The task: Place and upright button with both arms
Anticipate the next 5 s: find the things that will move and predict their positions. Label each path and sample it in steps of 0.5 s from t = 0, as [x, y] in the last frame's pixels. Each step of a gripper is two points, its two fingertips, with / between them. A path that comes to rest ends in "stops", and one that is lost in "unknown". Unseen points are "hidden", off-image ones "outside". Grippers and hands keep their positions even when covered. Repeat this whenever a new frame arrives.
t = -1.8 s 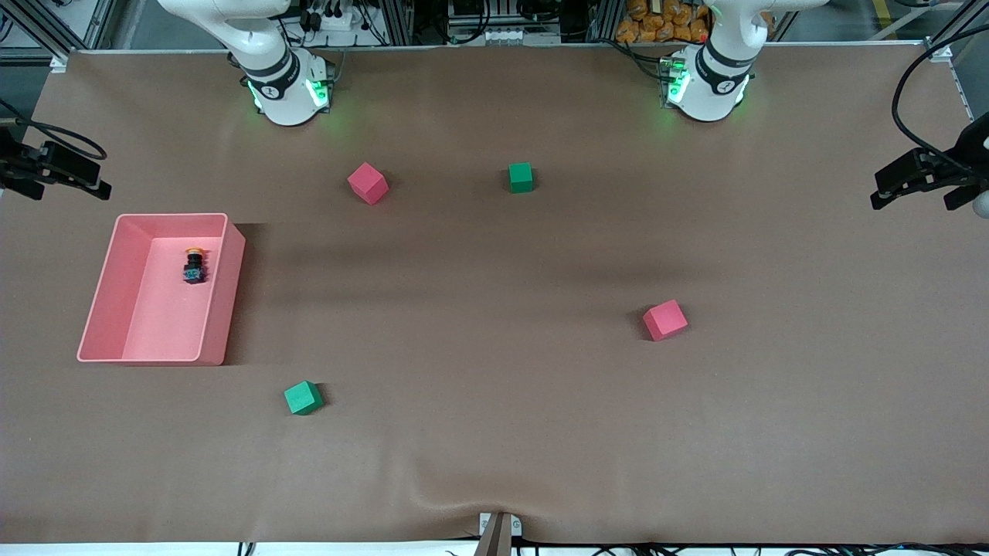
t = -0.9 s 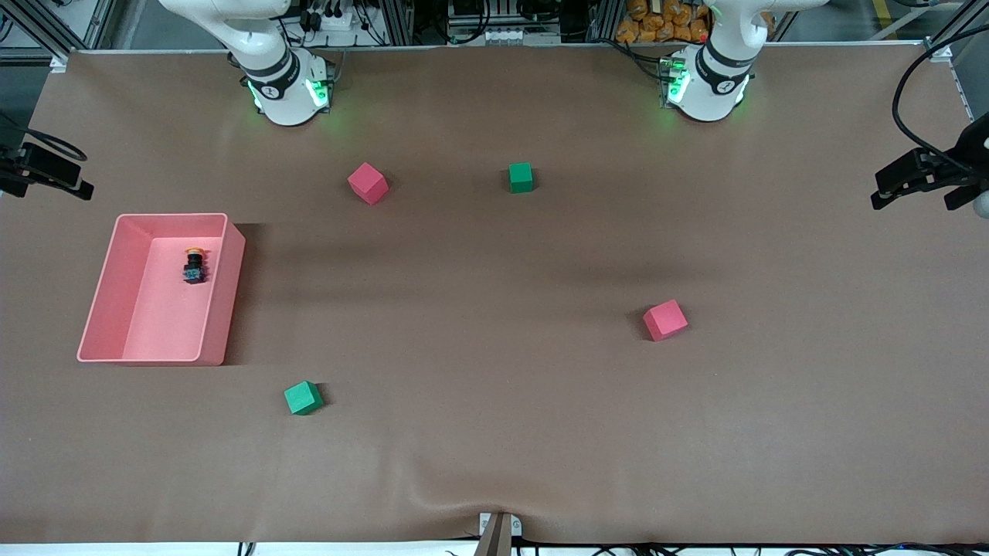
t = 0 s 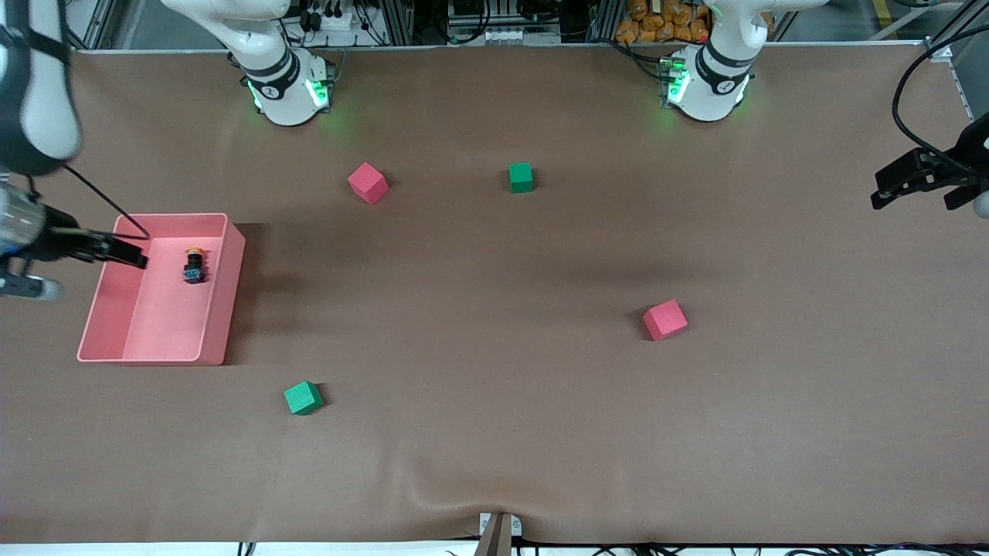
black push button with orange cap: [195, 266] [195, 266] [195, 266] [192, 266] [184, 267] [176, 267] [157, 296] [230, 312] [311, 320] hidden hidden
robot's right gripper: [96, 258]/[145, 264] [137, 277]/[179, 280] [156, 266]/[195, 265] [170, 268]/[206, 266] [182, 267]/[201, 266] [171, 268]/[189, 266] [137, 302]/[156, 290] [206, 333]/[218, 313] [324, 328]/[328, 307] [388, 323]/[394, 302] [446, 307]/[458, 291]

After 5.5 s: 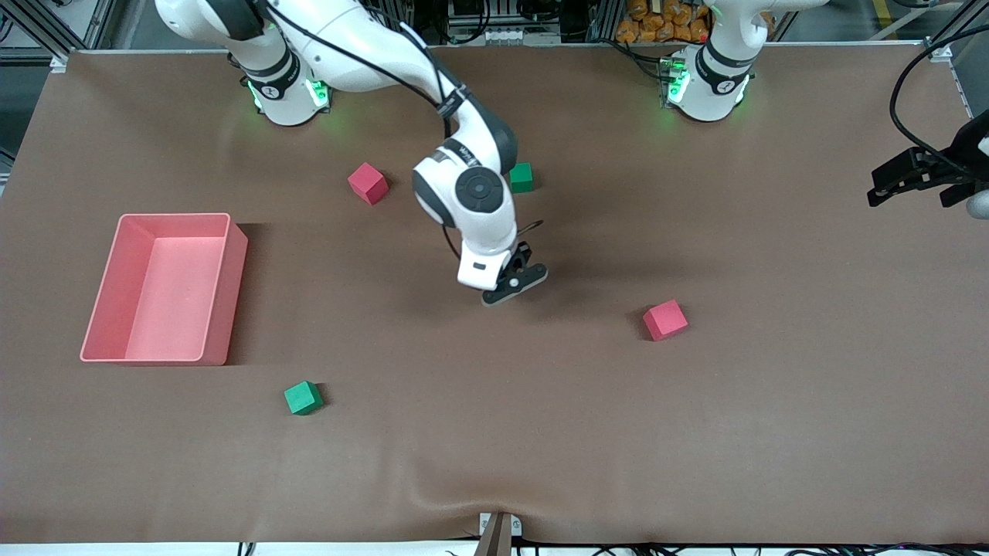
robot's left gripper: [872, 201]/[940, 201] [871, 200]/[938, 200] [870, 200]/[937, 200] [866, 200]/[934, 200] [858, 201]/[925, 202] [849, 205]/[917, 208] [852, 205]/[921, 211] [789, 227]/[852, 237] [713, 253]/[773, 257] [626, 277]/[681, 277] [553, 281]/[602, 273]
robot's right gripper: [493, 285]/[510, 277] [513, 271]/[531, 269] [518, 280]/[536, 278] [509, 282]/[548, 278] [490, 296]/[534, 294] [379, 334]/[430, 332] [233, 338]/[287, 343] [133, 304]/[188, 309] [112, 232]/[170, 229] [63, 203]/[123, 199] [24, 186]/[90, 186]

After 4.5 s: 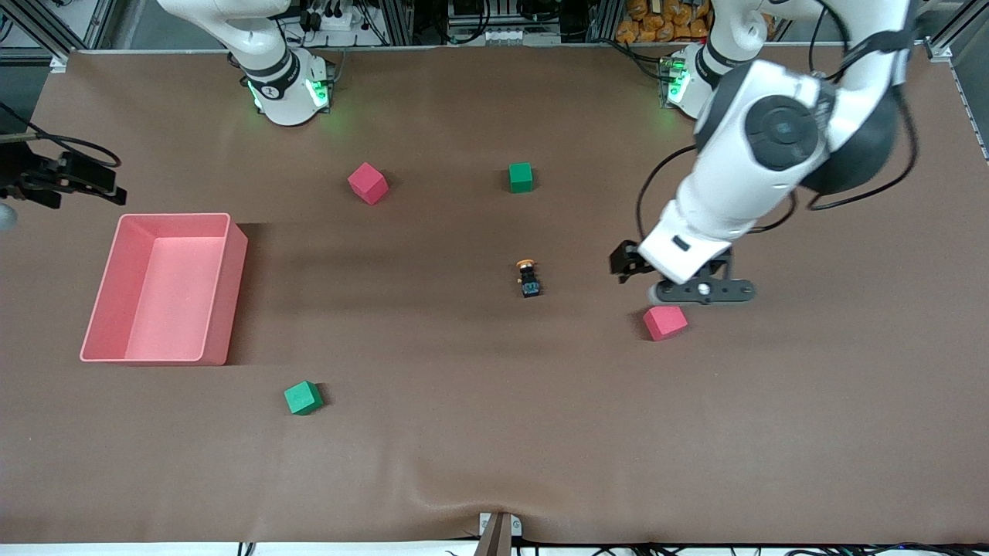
robot's left gripper: [624, 278]/[679, 278] [551, 281]/[600, 272] [522, 284]/[564, 273] [514, 284]/[552, 271] [507, 276]/[543, 263] [508, 276]/[541, 263] [510, 275]/[541, 262] [514, 275]/[538, 264] stops
robot's right gripper: [62, 202]/[123, 199] [24, 186]/[90, 186] [14, 183]/[81, 184] [29, 189]/[95, 190] [12, 190]/[76, 193] [12, 188]/[74, 192] outside/[57, 190] outside/[59, 195] outside/[60, 196] [7, 193]/[70, 196] [8, 193]/[69, 196]

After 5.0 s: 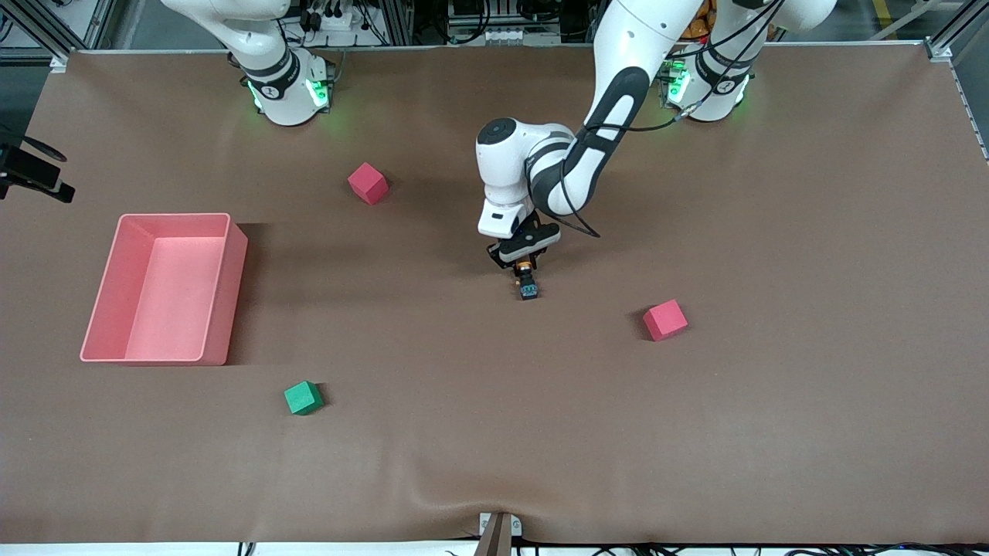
black push button with orange cap: [527, 280] [513, 291] [500, 302] [484, 301] [474, 302] [472, 305] [472, 307] [477, 307] stops
robot's left gripper: [516, 272]/[532, 266] [505, 282]/[521, 275] [490, 296]/[506, 286] [473, 296]/[487, 283] [456, 296]/[462, 278] [468, 316]/[470, 295] [465, 314]/[465, 294] [469, 316]/[470, 296] [475, 313]/[476, 294] [469, 307]/[470, 289] [470, 306]/[471, 288]
robot's right gripper: [7, 193]/[69, 196] [21, 197]/[85, 199] [27, 198]/[92, 199] [27, 198]/[92, 199] [29, 199]/[93, 200] [32, 200]/[96, 200] [33, 200]/[98, 201] stops

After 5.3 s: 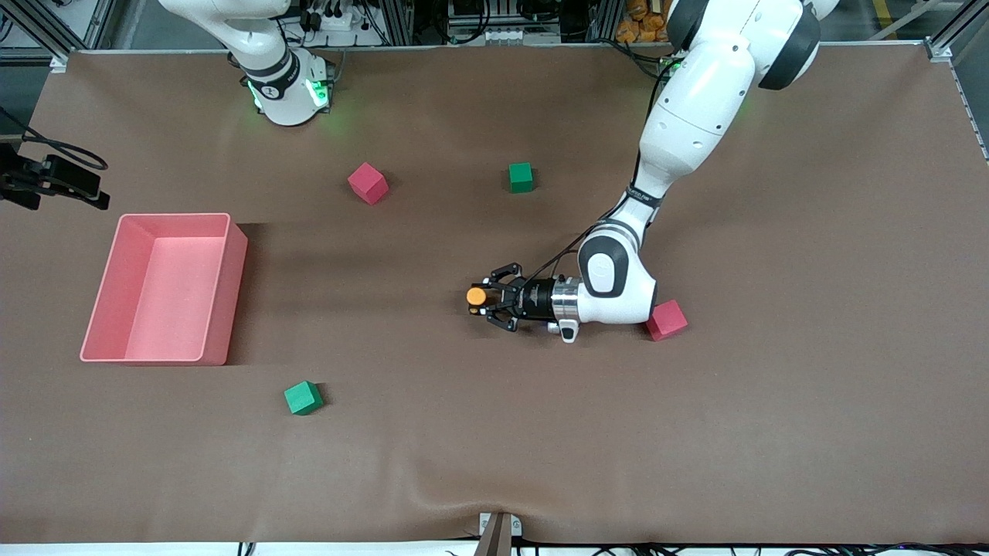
robot's left gripper: [471, 306]/[472, 288] [473, 317]/[479, 277] [474, 323]/[481, 282] [495, 334]/[507, 294] [529, 346]/[544, 308] [567, 357]/[583, 322] [615, 359]/[643, 330] [680, 342]/[720, 317] [759, 330]/[808, 312] [820, 259]/[882, 247] [850, 209]/[913, 196]

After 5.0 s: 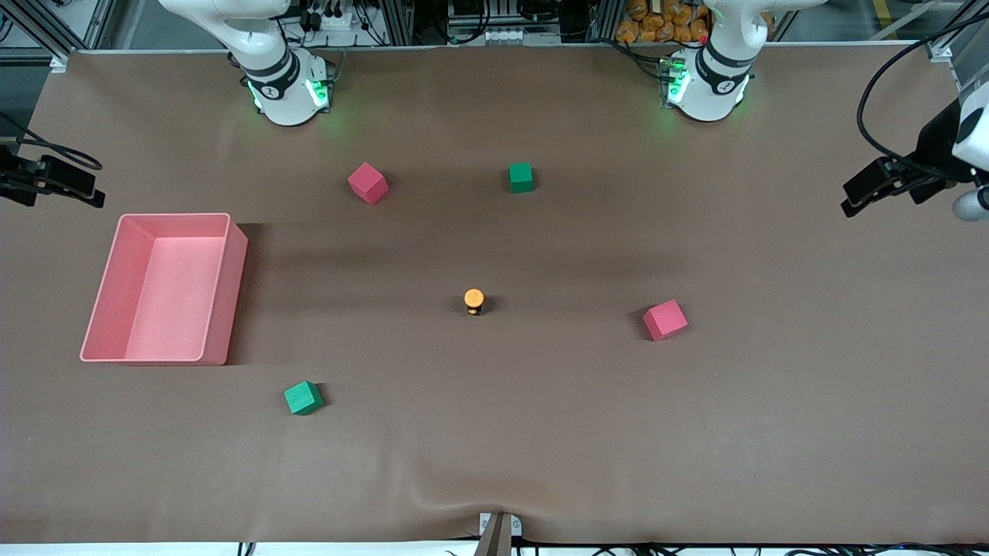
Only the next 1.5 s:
robot's left gripper: [848, 212]/[911, 199] [877, 214]/[943, 208] [870, 213]/[937, 212] [866, 213]/[932, 211]

